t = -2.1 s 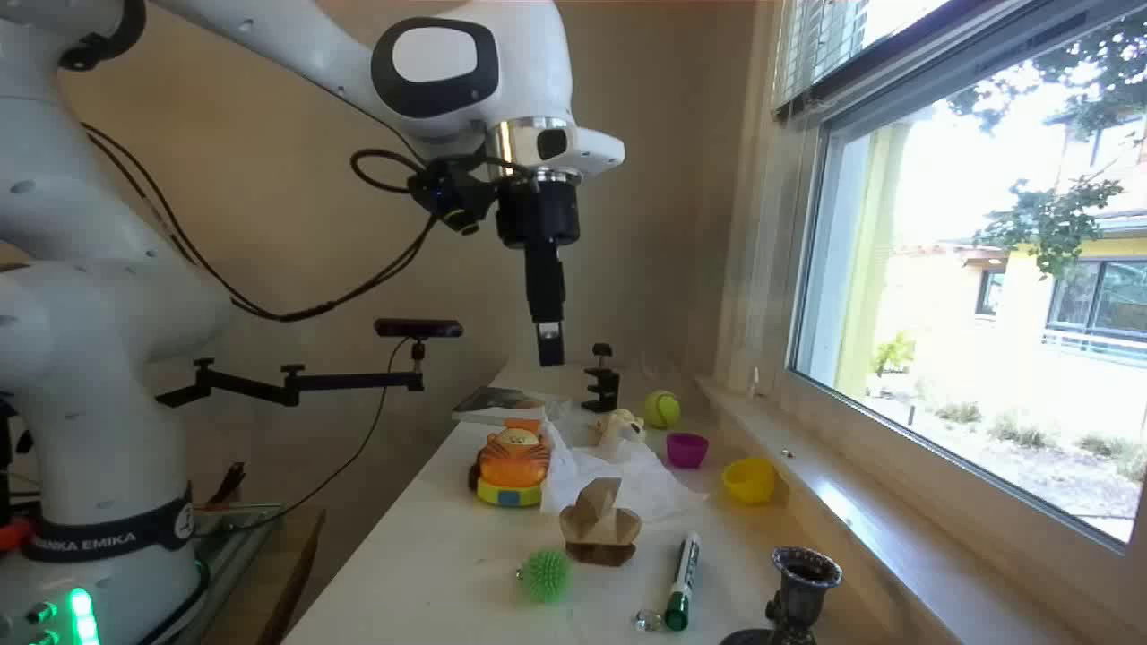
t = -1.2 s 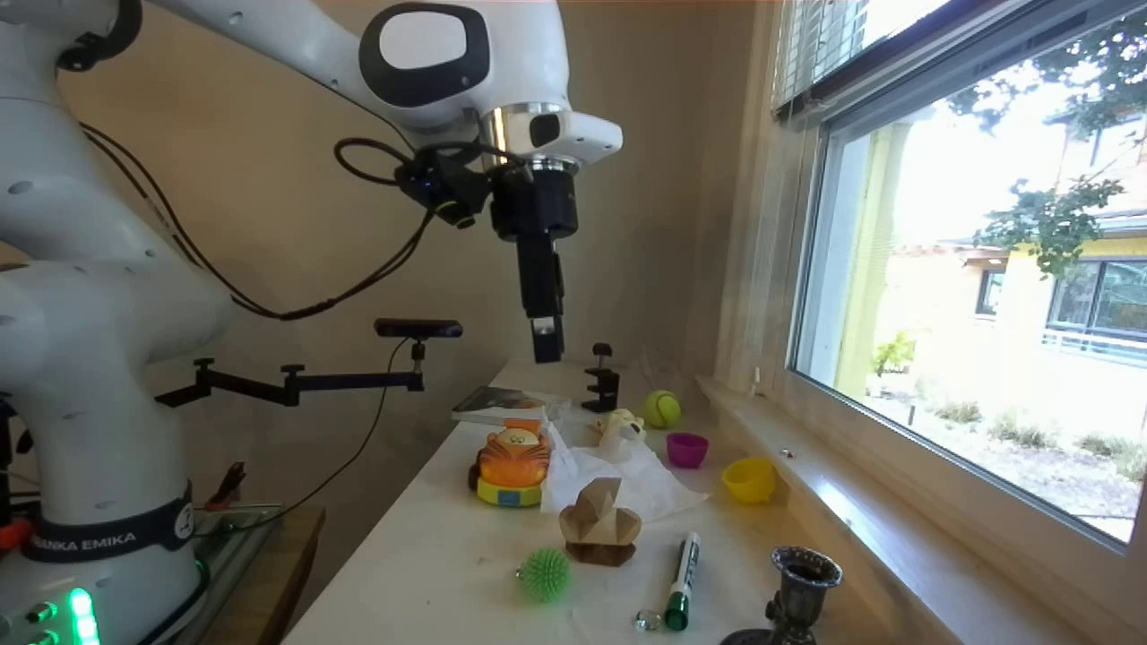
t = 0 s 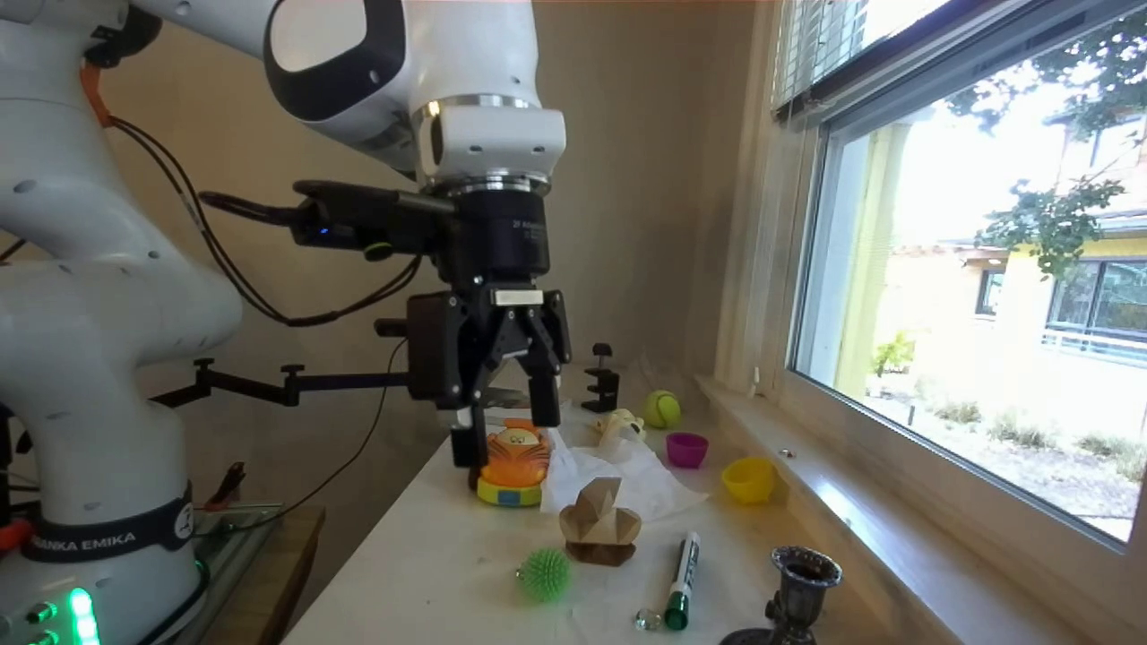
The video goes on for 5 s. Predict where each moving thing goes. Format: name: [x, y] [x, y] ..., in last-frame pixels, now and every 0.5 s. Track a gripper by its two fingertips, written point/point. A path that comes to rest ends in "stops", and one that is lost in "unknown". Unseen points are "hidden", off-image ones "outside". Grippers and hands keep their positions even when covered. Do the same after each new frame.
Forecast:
green spiky ball: [547, 575] [547, 575] [547, 575] [547, 575] [547, 575] [547, 575] [547, 575] [547, 574] [549, 573] [558, 556] [576, 507]
gripper: [475, 449]/[538, 418] [482, 495]/[556, 456] [479, 503]/[569, 465] [473, 508]/[569, 473] [463, 552]/[575, 537] [491, 546]/[596, 543] [493, 549]/[594, 549] [500, 555]/[577, 557] [523, 560]/[557, 561] [529, 556]/[559, 556] [549, 500]/[580, 498]

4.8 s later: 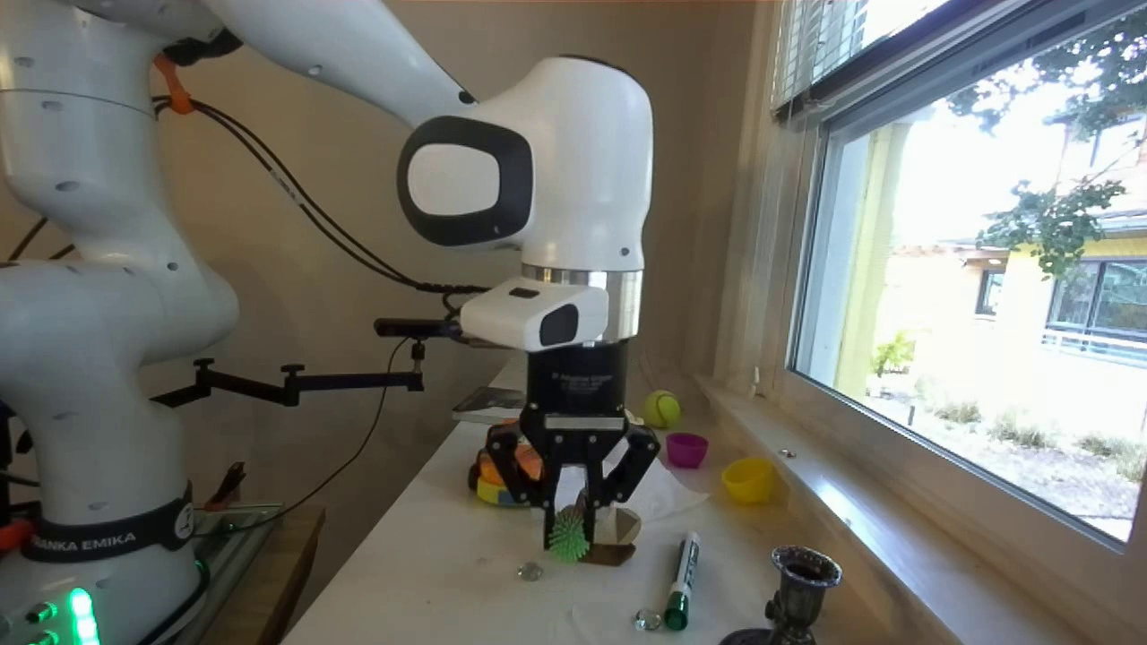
green spiky ball: [568, 534] [584, 472] [582, 432] [581, 405] [579, 406] [570, 416] [568, 417] [607, 429] [625, 442] [642, 455] [662, 470]
gripper: [541, 527]/[572, 527] [562, 466]/[595, 463] [554, 427]/[592, 420] [548, 411]/[587, 404] [548, 412]/[586, 405] [540, 422]/[579, 414] [532, 427]/[571, 414] [572, 438]/[608, 427] [619, 461]/[653, 448] [546, 470]/[614, 450] [575, 471]/[649, 448]

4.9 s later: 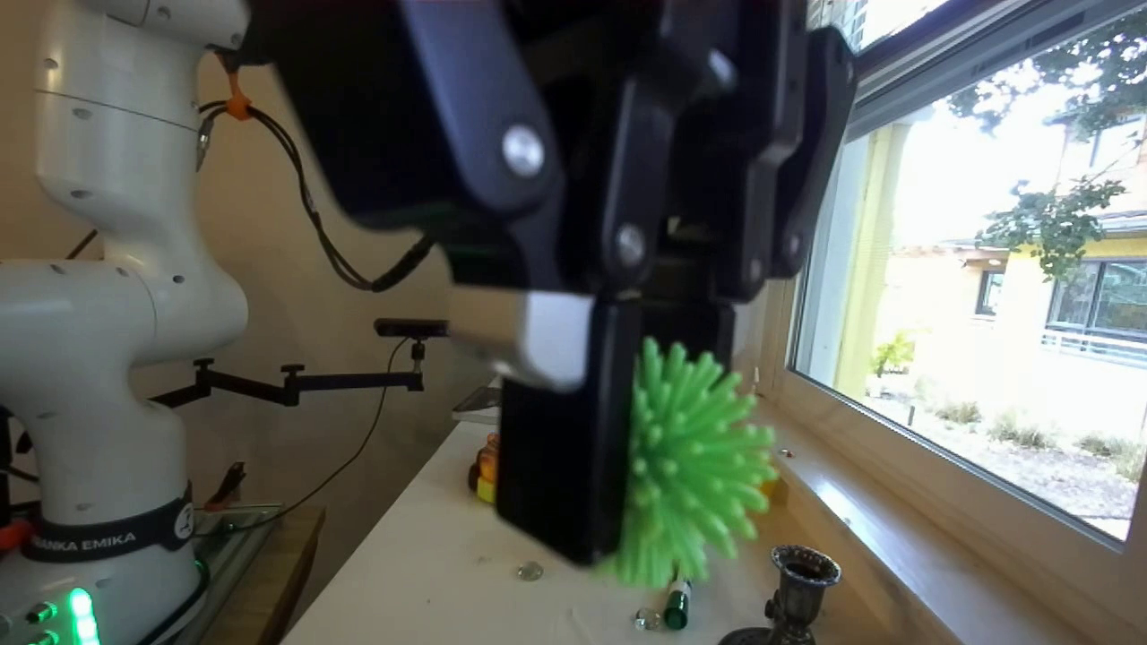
green spiky ball: [658, 466] [694, 497] [793, 531] [863, 534] [963, 597] [1025, 623] [1066, 638] hidden hidden hidden hidden
gripper: [573, 468]/[646, 446] [600, 491]/[662, 466] [721, 528]/[743, 505] [783, 526]/[793, 504] [881, 585]/[879, 555] [941, 615]/[932, 580] outside/[974, 618] outside outside outside/[1003, 530] [867, 423]/[850, 385]

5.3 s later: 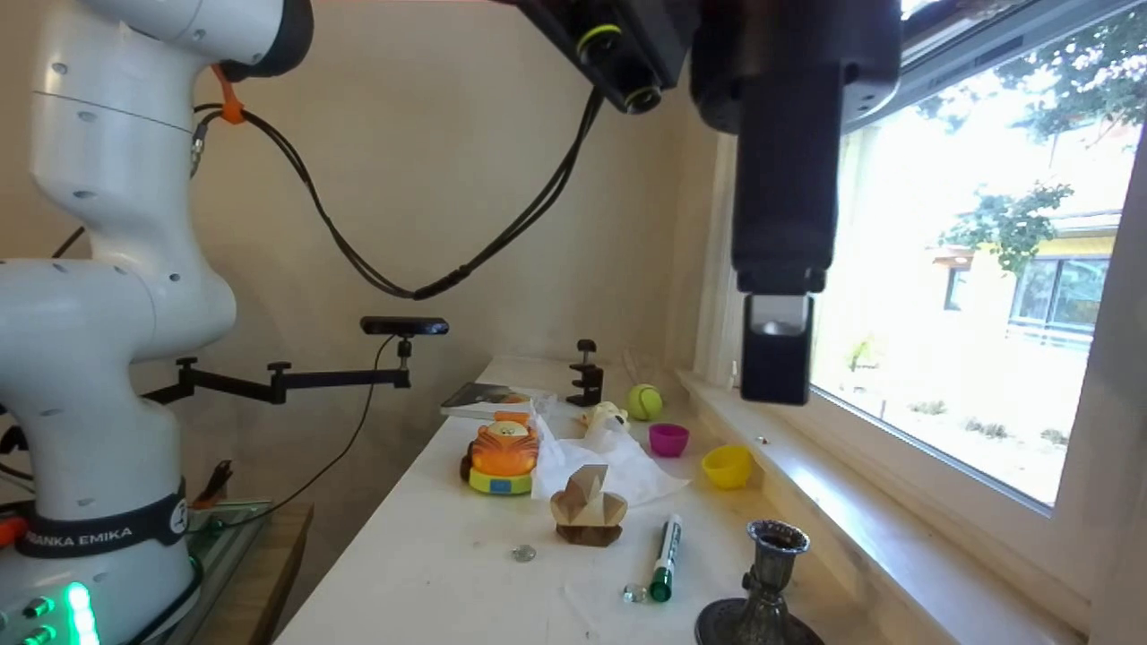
gripper: [775, 402]/[779, 370] [684, 423]/[699, 385] [646, 433]/[653, 394] [629, 440]/[627, 400] [622, 441]/[611, 402] [651, 468]/[628, 431] stops

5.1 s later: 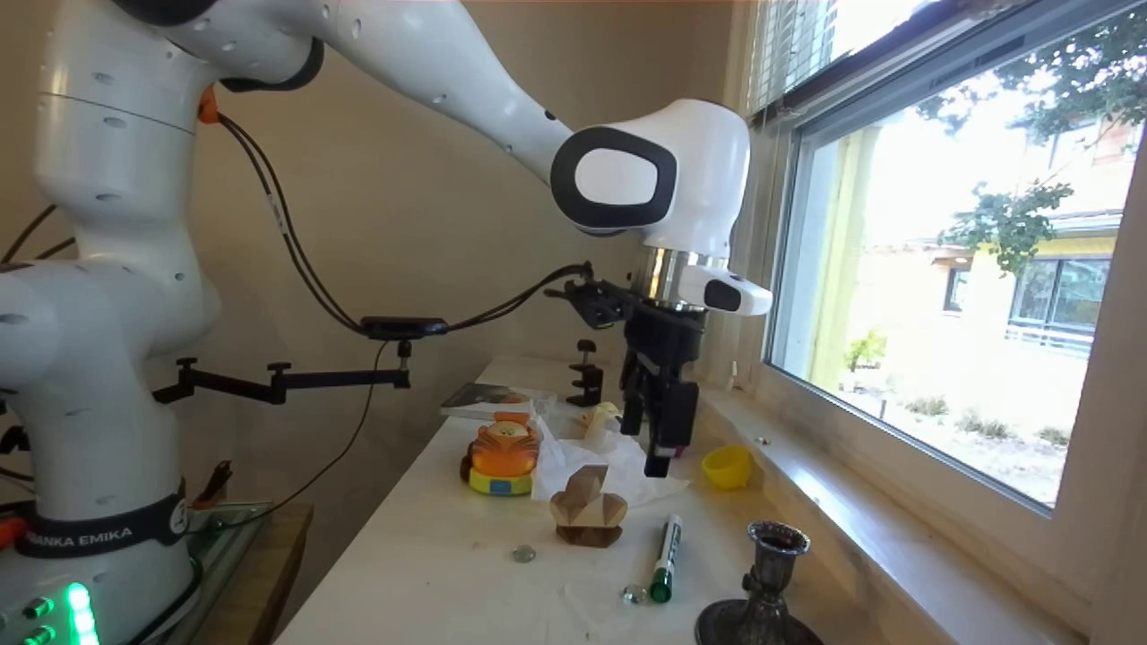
gripper: [653, 476]/[630, 438] [653, 476]/[630, 438] [654, 485]/[625, 446] [666, 469]/[627, 436] [686, 454]/[642, 426] [676, 445]/[634, 417] [664, 437]/[623, 410] [647, 439]/[608, 411] [657, 424]/[618, 400] [650, 427]/[613, 410] [637, 428]/[606, 410]

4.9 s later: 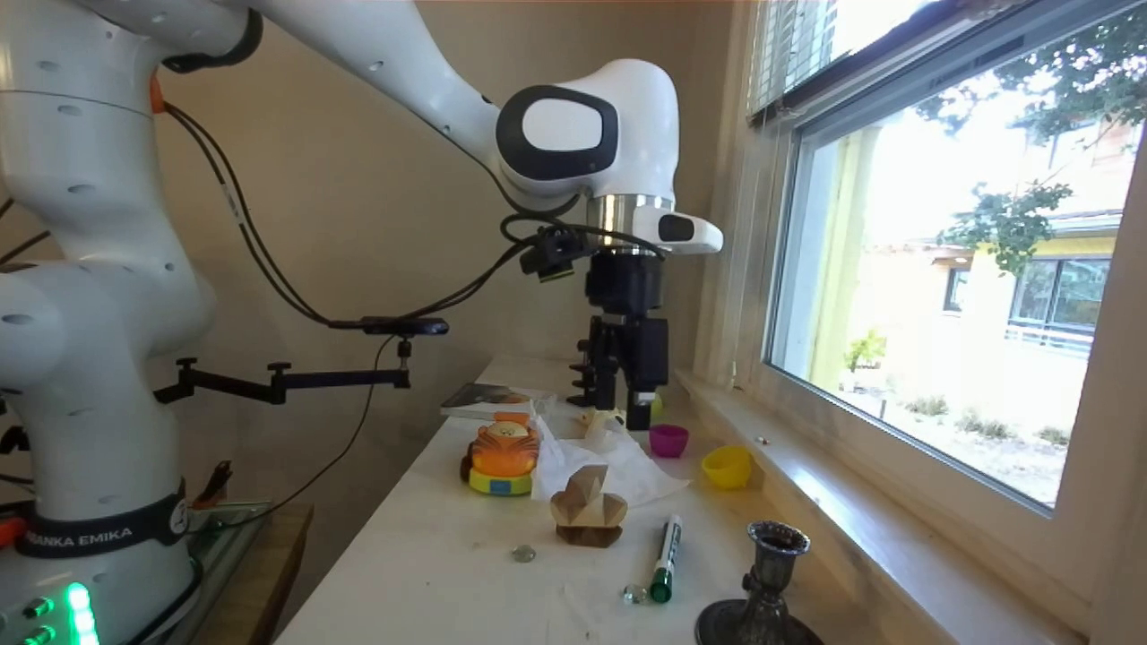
gripper: [638, 430]/[607, 412] [618, 419]/[591, 398] [580, 449]/[563, 416] [549, 474]/[536, 435] [536, 490]/[517, 449] [526, 514]/[508, 470] [530, 542]/[514, 493] [527, 560]/[511, 508] [536, 579]/[520, 524] [552, 572]/[533, 516] [562, 567]/[541, 509]

